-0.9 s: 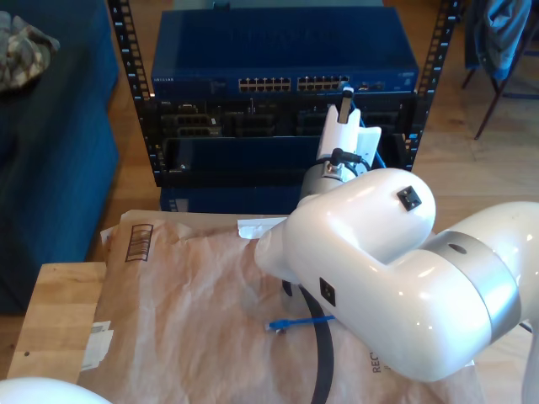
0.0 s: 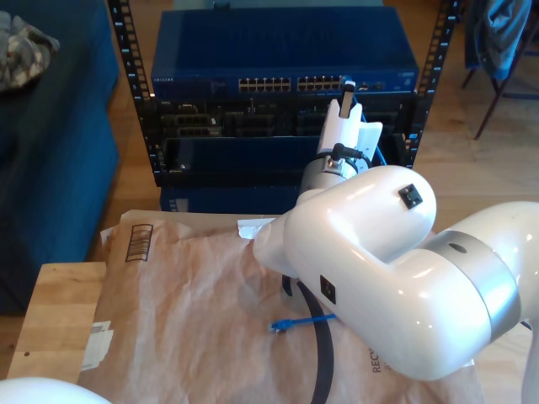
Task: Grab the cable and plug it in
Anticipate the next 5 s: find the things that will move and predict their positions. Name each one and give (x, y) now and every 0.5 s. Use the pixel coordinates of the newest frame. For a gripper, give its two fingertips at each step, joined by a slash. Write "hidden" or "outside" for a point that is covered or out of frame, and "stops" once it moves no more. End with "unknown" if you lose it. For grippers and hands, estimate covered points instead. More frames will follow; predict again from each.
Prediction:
robot's right gripper: (349, 90)/(348, 94) (343, 90)/(343, 94) (349, 92)/(348, 96) (358, 92)/(355, 107) (388, 91)/(385, 129) (516, 122)/(529, 174) outside outside outside outside outside

